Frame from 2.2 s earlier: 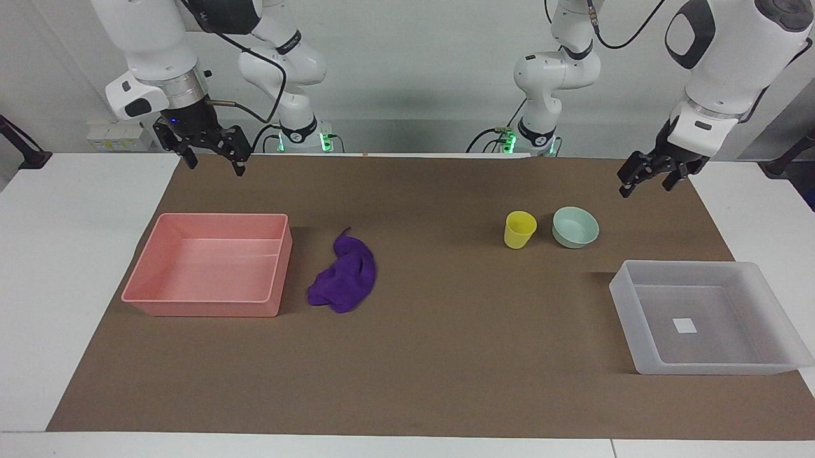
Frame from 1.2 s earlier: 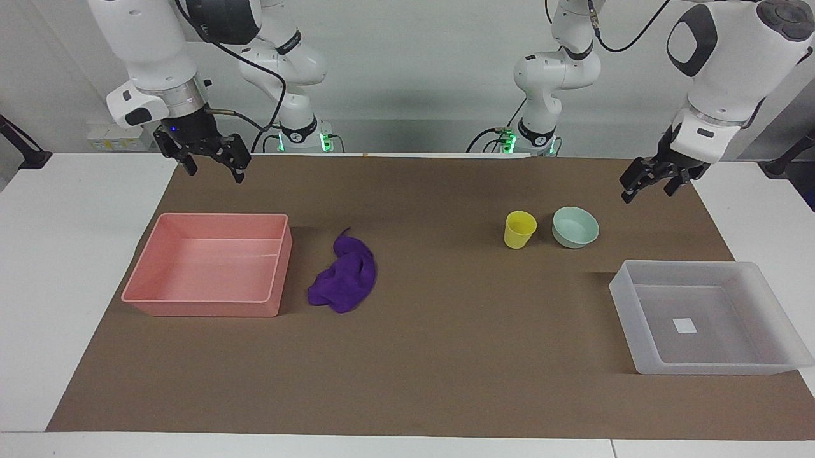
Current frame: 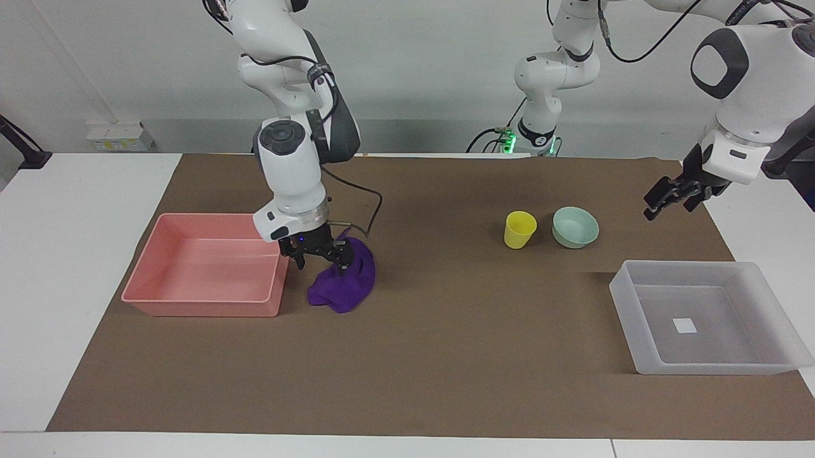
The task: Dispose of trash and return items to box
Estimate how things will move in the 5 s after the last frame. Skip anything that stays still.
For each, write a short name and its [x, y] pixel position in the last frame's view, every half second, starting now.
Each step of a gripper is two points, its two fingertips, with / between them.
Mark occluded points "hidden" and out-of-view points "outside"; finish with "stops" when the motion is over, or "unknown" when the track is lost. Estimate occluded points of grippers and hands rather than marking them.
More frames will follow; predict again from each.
purple cloth: [344, 276] [344, 276] [344, 277] [343, 278] [296, 253] [242, 236] [239, 258] [244, 274] stops
pale green bowl: [576, 228] [576, 228] [576, 228] [576, 228] [574, 225] [588, 218] [661, 233] [704, 271] [691, 308] [678, 319] [675, 319]
robot's left gripper: [650, 216]/[687, 208] [626, 214]/[661, 206] [590, 217]/[620, 215] [580, 221]/[607, 220] [582, 225]/[587, 225] [595, 222]/[596, 222] [679, 205]/[680, 205] [730, 280]/[730, 280] [703, 302]/[704, 302] [688, 310]/[703, 307] [660, 264]/[695, 264]
robot's right gripper: [303, 266]/[340, 273] [329, 275]/[363, 284] [325, 279]/[355, 288] [336, 285]/[340, 285] [294, 250]/[297, 251] [226, 227]/[228, 228] [217, 241]/[221, 243] [204, 219]/[234, 234] [215, 187]/[256, 197] [207, 167]/[251, 174] [203, 168]/[247, 174]

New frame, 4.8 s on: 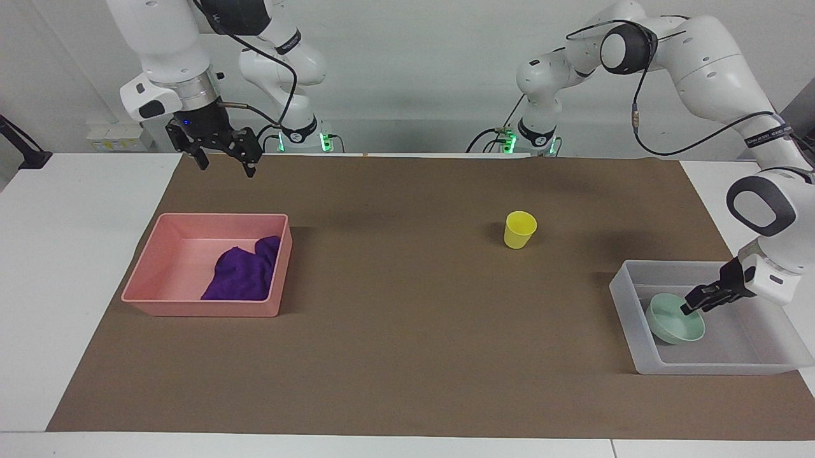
yellow cup: [520, 229] [520, 229] [520, 229] [520, 229] [521, 228] [560, 226] [677, 233] [694, 264] [686, 308] [678, 319] [678, 319]
robot's left gripper: [690, 295]/[720, 291] [611, 240]/[647, 242] [540, 219]/[573, 224] [518, 234]/[538, 235] [526, 234]/[527, 234] [584, 224]/[585, 224] [696, 243]/[697, 243] [700, 299]/[701, 299] [684, 313]/[686, 312] [685, 317]/[707, 308] [691, 280]/[725, 272]

